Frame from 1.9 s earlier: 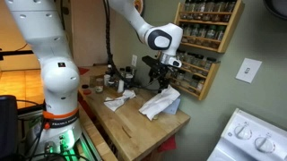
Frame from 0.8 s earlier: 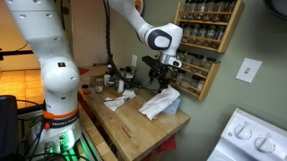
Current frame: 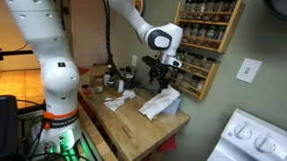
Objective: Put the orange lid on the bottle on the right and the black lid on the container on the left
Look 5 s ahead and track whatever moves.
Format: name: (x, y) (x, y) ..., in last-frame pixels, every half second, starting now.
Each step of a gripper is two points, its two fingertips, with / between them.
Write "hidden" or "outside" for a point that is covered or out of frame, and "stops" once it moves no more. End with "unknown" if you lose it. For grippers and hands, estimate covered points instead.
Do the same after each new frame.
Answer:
gripper: (159, 93)/(151, 85) (159, 93)/(151, 85) (159, 90)/(150, 83) (159, 90)/(150, 83) (150, 80)/(142, 73) (133, 72)/(126, 64) (132, 72)/(125, 64) (131, 72)/(123, 64) (115, 71)/(107, 63) (105, 69)/(97, 61) (102, 69)/(95, 61)

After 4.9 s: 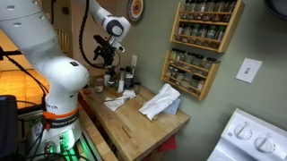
gripper: (102, 69)/(95, 61) (97, 71)/(89, 64) (92, 75)/(84, 69) (91, 80)/(83, 74) (91, 80)/(84, 74) (89, 84)/(83, 78) (89, 88)/(82, 82) (88, 91)/(83, 85) (88, 92)/(83, 86) stops

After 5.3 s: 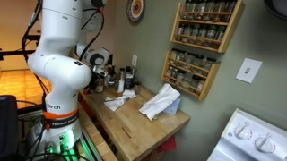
orange lid: (87, 92) (86, 91) (86, 91) (85, 91) (85, 90) (86, 87) (87, 82) (89, 77) (89, 74) (91, 74) (94, 76)
gripper: (89, 93)/(84, 87) (89, 93)/(84, 88) (88, 93)/(84, 89) (89, 93)/(84, 87) (88, 93)/(85, 90) (88, 93)/(85, 89) (85, 89)/(82, 85) (88, 80)/(83, 77) (90, 77)/(85, 74) (94, 75)/(89, 73) (98, 76)/(93, 74)

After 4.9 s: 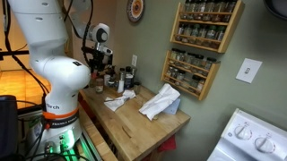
orange lid: (94, 76) (96, 77) (97, 78) (98, 79) stops
gripper: (98, 76)/(93, 74) (100, 77)/(94, 75) (103, 79)/(97, 77) (103, 79)/(97, 77) (103, 80)/(97, 78) (103, 80)/(98, 78) (103, 80)/(98, 78) (103, 80)/(98, 79) (103, 81)/(98, 79) (106, 79)/(97, 76) (98, 72)/(93, 68)

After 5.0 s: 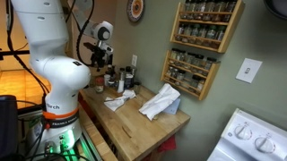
gripper: (98, 72)/(93, 68) (96, 71)/(91, 67) (90, 73)/(84, 69) (88, 75)/(82, 72) (87, 78)/(80, 75) (88, 79)/(81, 75) (88, 82)/(81, 79) (88, 85)/(82, 81) (87, 87)/(82, 83) stops

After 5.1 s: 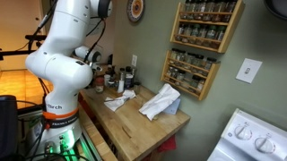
gripper: (87, 89)/(82, 85) (86, 89)/(83, 86) (86, 88)/(83, 86) (86, 85)/(83, 83) (86, 78)/(82, 77) (89, 72)/(85, 71) (94, 74)/(89, 72) (96, 75)/(91, 74) stops

